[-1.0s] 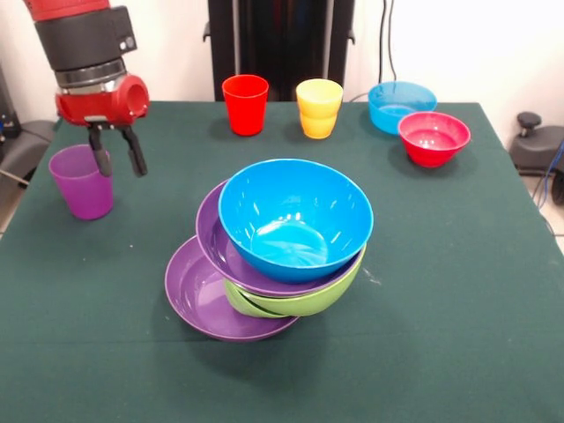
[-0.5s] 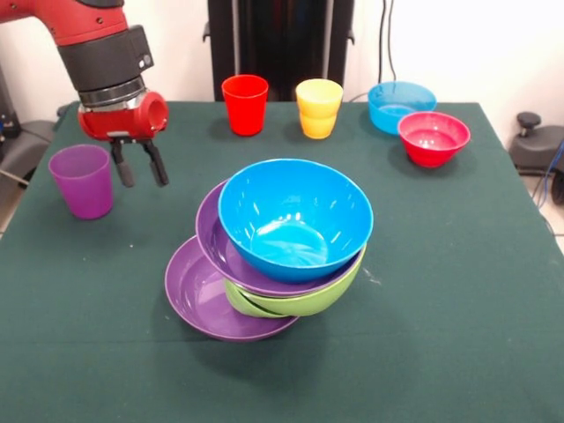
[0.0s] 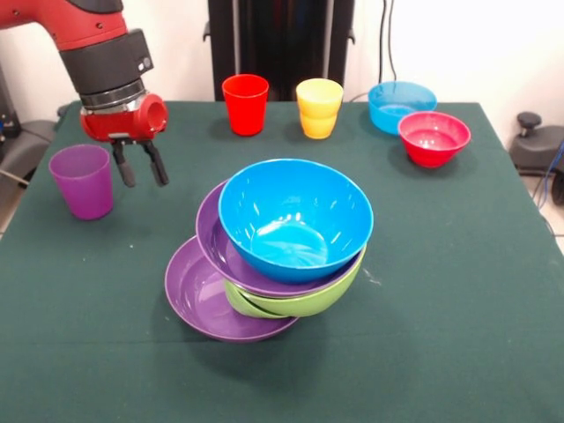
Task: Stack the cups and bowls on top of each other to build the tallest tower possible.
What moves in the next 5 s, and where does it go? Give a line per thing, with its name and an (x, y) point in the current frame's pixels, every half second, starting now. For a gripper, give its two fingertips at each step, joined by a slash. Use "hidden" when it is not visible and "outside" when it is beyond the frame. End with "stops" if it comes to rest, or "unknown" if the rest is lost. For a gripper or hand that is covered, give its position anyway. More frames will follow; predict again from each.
purple plastic cup: (83, 181) (73, 178) (62, 174) (21, 182) (26, 170) (23, 176) (26, 171) stops
gripper: (165, 185)/(142, 185) (132, 170)/(110, 170) (115, 158)/(96, 157) (113, 153)/(93, 152) (122, 133)/(101, 133) (114, 125)/(92, 124) (114, 124)/(92, 124) (149, 129)/(125, 128) (252, 119)/(224, 117) (299, 98)/(269, 95) (300, 105)/(269, 99)

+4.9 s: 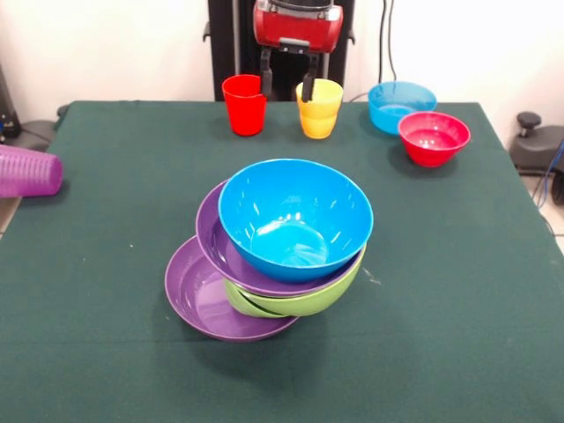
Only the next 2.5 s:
gripper: (301, 99)/(272, 95) (296, 106)/(264, 100) (275, 108)/(242, 99) (263, 110)/(231, 101) (278, 121)/(246, 112) (284, 122)/(251, 114)

